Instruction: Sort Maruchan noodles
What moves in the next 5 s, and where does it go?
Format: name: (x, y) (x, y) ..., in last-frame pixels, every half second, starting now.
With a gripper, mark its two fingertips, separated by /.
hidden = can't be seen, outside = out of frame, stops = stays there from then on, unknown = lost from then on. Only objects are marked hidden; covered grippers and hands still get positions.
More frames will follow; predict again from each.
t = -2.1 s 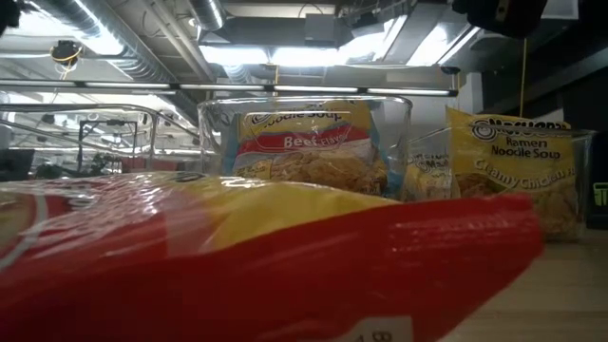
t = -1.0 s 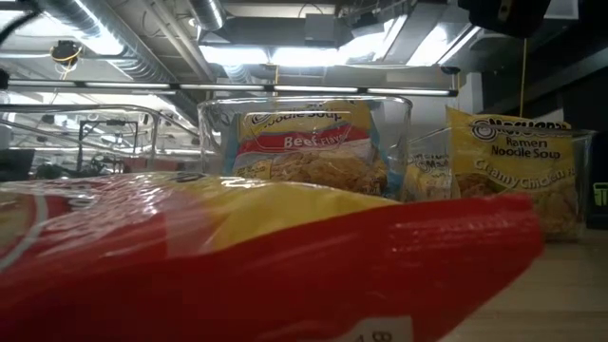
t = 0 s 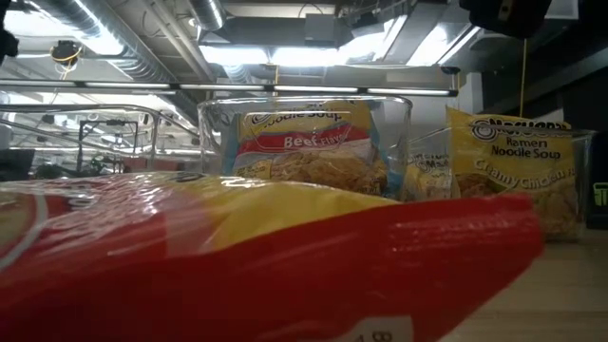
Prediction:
red beef ramen packet: hidden hidden hidden hidden hidden hidden hidden (68, 75) (101, 77) (126, 75) (115, 105)
robot's left gripper: outside outside outside outside outside outside outside (82, 30)/(82, 30) (124, 30)/(124, 30) (142, 27)/(142, 27) (134, 50)/(134, 50)
robot's right gripper: outside outside outside outside outside/(469, 24) (497, 17)/(489, 45) outside/(487, 25) outside/(491, 21) stops

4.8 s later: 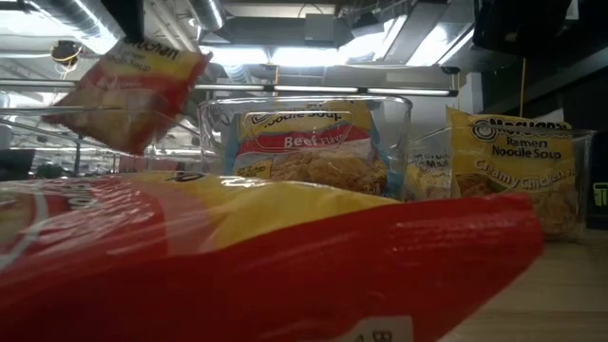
red beef ramen packet: (129, 95) (93, 119) hidden hidden hidden hidden hidden hidden hidden hidden hidden
clear plastic bin: (496, 185) (496, 185) (496, 185) (496, 185) (496, 185) (496, 185) (496, 185) (496, 185) (496, 185) (507, 184) (524, 182)
yellow creamy chicken ramen packet: (513, 175) (513, 175) (513, 175) (513, 175) (513, 175) (513, 175) (513, 175) (513, 175) (513, 175) (527, 173) (549, 171)
yellow ramen packet: (437, 186) (437, 186) (437, 186) (437, 186) (437, 186) (437, 186) (437, 186) (437, 186) (437, 186) (442, 185) (450, 184)
robot's left gripper: (142, 41)/(142, 41) (104, 57)/(104, 57) (82, 56)/(82, 56) (66, 58)/(58, 52) (113, 71)/(109, 68) (126, 109)/(123, 109) (145, 105)/(142, 105) (174, 123)/(173, 121) stops
robot's right gripper: outside/(491, 21) outside/(494, 21) outside/(496, 21) outside/(502, 19) outside/(502, 19) (444, 1)/(442, 23) outside (427, 55)/(430, 65) (474, 131)/(474, 139) (530, 139)/(531, 150) (579, 116)/(579, 132)

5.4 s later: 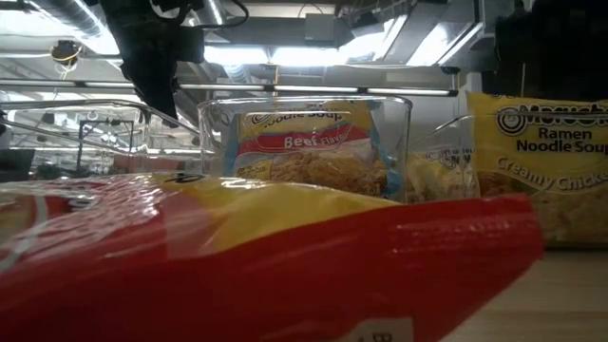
robot's left gripper: (176, 126)/(176, 123) (171, 135)/(169, 131) (150, 172)/(147, 170) (149, 179)/(146, 177) (142, 202)/(138, 200) (160, 174)/(160, 174) (141, 170)/(136, 167) (146, 171)/(140, 168) (126, 195)/(119, 194) (127, 202)/(125, 202) (146, 162)/(146, 162)
robot's right gripper: (534, 126)/(536, 136) (447, 29)/(450, 37) (458, 28)/(460, 38) (460, 32)/(462, 41) (463, 33)/(465, 42) (472, 45)/(473, 53) (478, 52)/(479, 59) stops

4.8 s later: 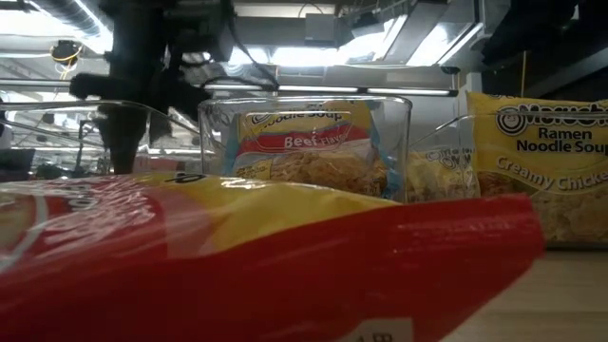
red beef ramen packet: hidden (150, 160) (158, 163) (164, 170) (165, 181) stops
robot's left gripper: (129, 190)/(129, 190) (170, 126)/(170, 126) (179, 127)/(179, 127) (174, 136)/(174, 136) (174, 135)/(173, 137) (172, 97)/(170, 94) outside outside outside outside outside
robot's right gripper: (480, 51)/(480, 59) (482, 54)/(483, 62) (482, 54)/(483, 61) (482, 53)/(483, 61) (482, 54)/(483, 61) (480, 51)/(481, 59) (494, 60)/(496, 72) (518, 28)/(516, 49) (572, 5)/(567, 31) (565, 8)/(561, 34) (564, 9)/(559, 34)

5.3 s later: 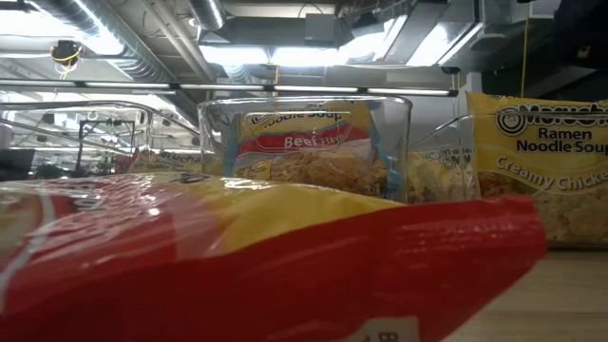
red beef ramen packet: hidden hidden (106, 49) (147, 71) (146, 117) (137, 157) (144, 163) (145, 167) stops
robot's left gripper: outside outside outside (155, 33)/(155, 33) (164, 71)/(164, 71) (154, 119)/(154, 119) (161, 123)/(161, 123) (152, 108)/(151, 108) outside outside outside
robot's right gripper: (556, 27)/(552, 49) (548, 30)/(545, 51) (548, 28)/(544, 49) (549, 30)/(545, 51) (544, 31)/(541, 51) (544, 31)/(541, 51) (542, 28)/(540, 49) (543, 29)/(540, 50) (542, 30)/(539, 50) (549, 25)/(545, 47) (559, 37)/(555, 57)

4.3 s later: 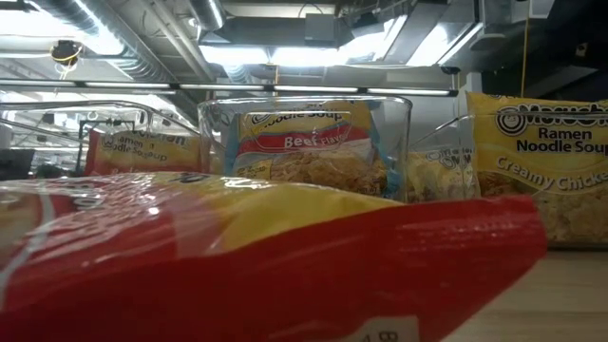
red beef ramen packet: hidden hidden hidden hidden (5, 2) (92, 0) (122, 15) (89, 74) (86, 110) (92, 138) (99, 165)
robot's left gripper: outside outside outside outside outside outside outside (108, 36)/(108, 36) (125, 69)/(125, 69) (132, 98)/(131, 98) (140, 51)/(139, 46)
robot's right gripper: (546, 24)/(543, 46) (552, 32)/(548, 52) (577, 37)/(571, 58) (577, 36)/(571, 58) (568, 39)/(561, 59) (567, 38)/(561, 59) (567, 30)/(560, 52) (557, 32)/(551, 53) stops

